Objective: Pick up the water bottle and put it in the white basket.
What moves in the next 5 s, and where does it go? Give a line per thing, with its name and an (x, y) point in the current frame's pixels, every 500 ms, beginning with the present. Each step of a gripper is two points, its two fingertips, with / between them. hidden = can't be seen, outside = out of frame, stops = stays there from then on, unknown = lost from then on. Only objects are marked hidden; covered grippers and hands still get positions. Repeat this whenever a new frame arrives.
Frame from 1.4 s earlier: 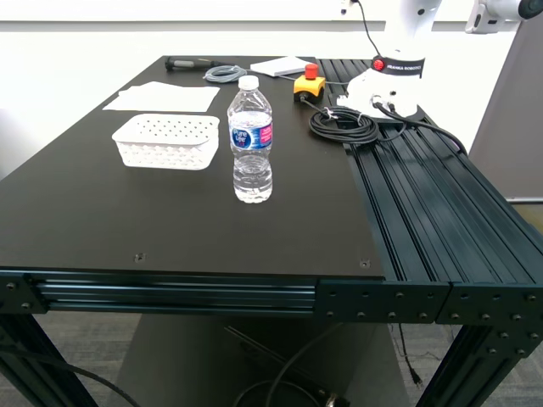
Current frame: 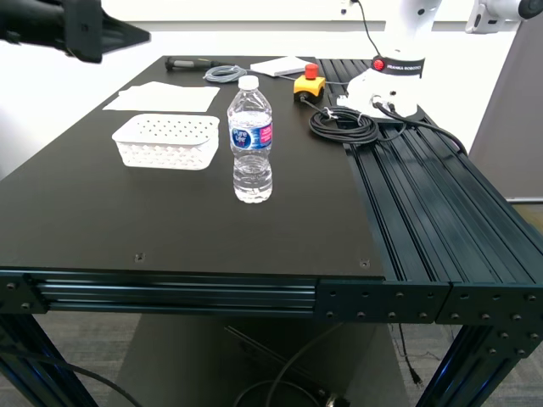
clear plastic water bottle: (250, 140) (250, 140) (250, 140) (250, 140) (252, 141) (263, 137) (276, 132) (276, 132) (276, 131) (196, 75) (122, 33)
white perforated basket: (166, 142) (166, 142) (166, 142) (166, 142) (166, 142) (166, 142) (166, 142) (166, 142) (166, 142) (141, 140) (123, 138)
black robot gripper: (150, 38)/(149, 34) (196, 58)/(195, 54) (221, 80)/(218, 74) (223, 81)/(220, 73) (242, 96)/(235, 79) (251, 102)/(245, 85) (258, 107)/(253, 90) (272, 102)/(266, 88) (285, 97)/(280, 86) (205, 40)/(202, 34) outside

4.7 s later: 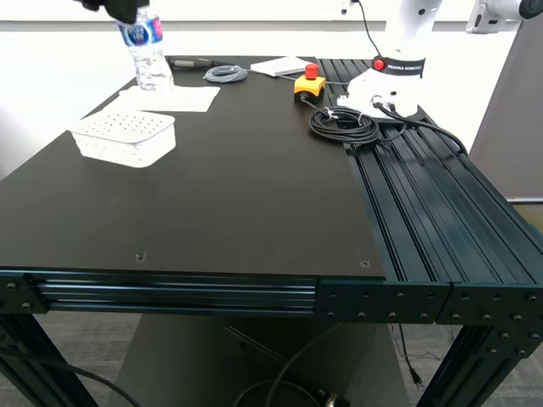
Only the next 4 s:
clear plastic water bottle: (143, 38) (107, 30) (91, 31) (102, 63) (125, 106) stops
black robot gripper: (148, 3)/(147, 0) outside outside (110, 31)/(111, 25) (115, 30)/(116, 25) stops

